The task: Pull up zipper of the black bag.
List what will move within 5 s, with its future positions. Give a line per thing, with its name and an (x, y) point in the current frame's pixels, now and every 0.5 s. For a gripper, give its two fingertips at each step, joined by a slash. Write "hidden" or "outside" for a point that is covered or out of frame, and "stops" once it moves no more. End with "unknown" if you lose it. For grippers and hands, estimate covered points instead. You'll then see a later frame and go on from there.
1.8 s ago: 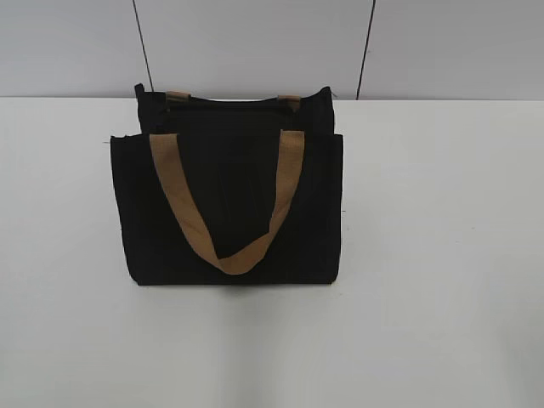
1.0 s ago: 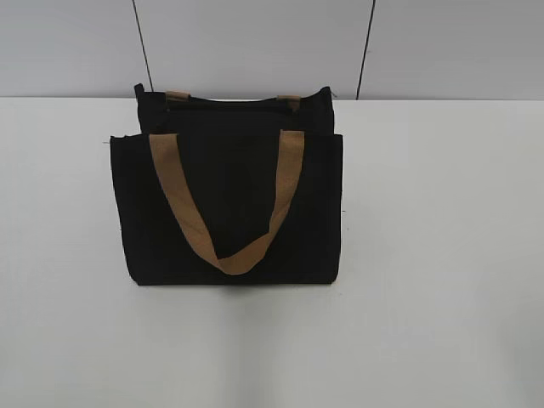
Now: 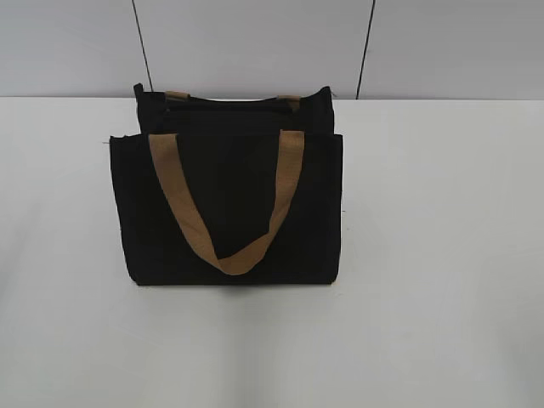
robot's left gripper: outside outside/(11, 137) (89, 164)/(102, 179) (141, 191)/(148, 206) (170, 191)/(172, 194) (123, 161)/(124, 162) (83, 93)/(84, 94) (82, 82)/(83, 84) (85, 80)/(86, 81) (80, 55)/(82, 56) (83, 46)/(84, 47)
robot's right gripper: outside outside outside outside outside outside outside outside (436, 98)/(477, 78) (163, 93)/(189, 77) (113, 107)/(135, 94)

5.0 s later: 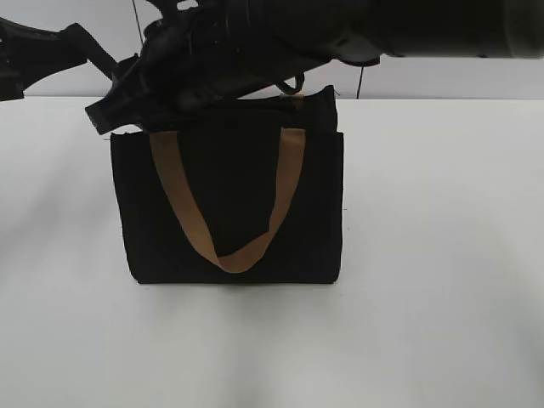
robot's left gripper: (83, 46)/(84, 47) (87, 51)/(87, 52) (89, 49)/(90, 50) (90, 48)/(91, 49) (88, 58)/(89, 59) (76, 73)/(77, 74) (75, 47)/(76, 47) (79, 43)/(80, 43) stops
robot's right gripper: (113, 107)/(135, 94) (118, 122)/(140, 112) (122, 106)/(136, 103) (129, 115)/(129, 115) (125, 96)/(125, 96) (150, 85)/(154, 84) (122, 123)/(140, 117) (117, 123)/(136, 116) (100, 135)/(123, 118) (139, 94)/(161, 79) (128, 122)/(147, 110)

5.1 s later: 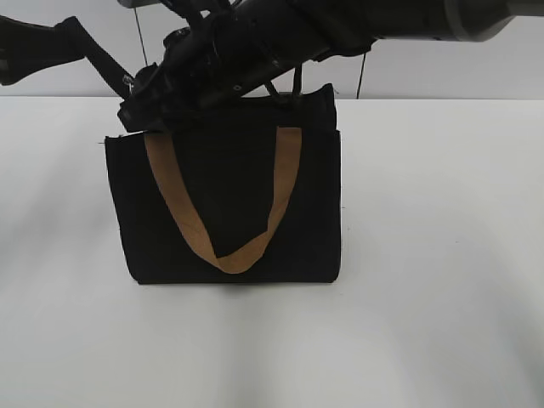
black tote bag with brown handles: (227, 188) (228, 188) (228, 187) (226, 187) (221, 187) (215, 188) (217, 187) (228, 183) (238, 180) (247, 176) (252, 174)
robot's left gripper: (80, 42)/(81, 43) (81, 42)/(82, 42) (82, 41)/(83, 42) (82, 40)/(83, 41) (78, 62)/(79, 63) (49, 67)/(51, 67) (50, 69)/(51, 69) (57, 78)/(59, 78) (62, 79)/(63, 79) (64, 79)/(65, 78) (62, 89)/(63, 89)
robot's right gripper: (125, 120)/(144, 109) (117, 122)/(137, 113) (114, 117)/(136, 112) (126, 108)/(132, 107) (122, 110)/(128, 110) (103, 103)/(109, 103) (158, 121)/(163, 121) (210, 110)/(214, 112) (264, 92)/(265, 92) (301, 81)/(302, 81) (330, 81)/(330, 81)

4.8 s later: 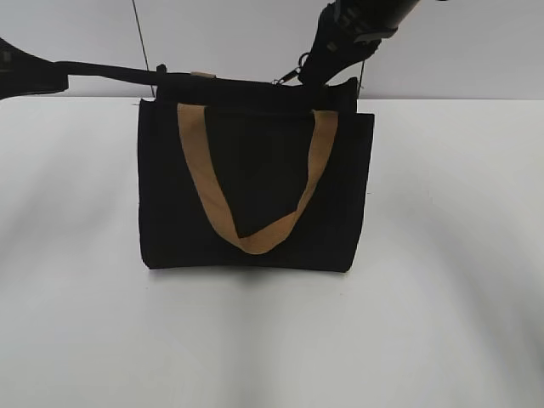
black tote bag with brown handles: (252, 174) (252, 174) (252, 173) (255, 180) (257, 186) stops
robot's left gripper: (62, 79)/(63, 79) (63, 97)/(64, 97) (63, 97)/(64, 97) (56, 96)/(61, 95) (35, 99)/(69, 90) (63, 16)/(108, 8) (108, 89)/(160, 92) (126, 90)/(176, 96) (44, 77)/(98, 86) outside/(31, 194) outside
robot's right gripper: (315, 80)/(315, 80) (341, 76)/(341, 76) (345, 75)/(345, 75) (351, 75)/(353, 74) (357, 63)/(391, 40) (425, 89)/(469, 51) outside outside stops

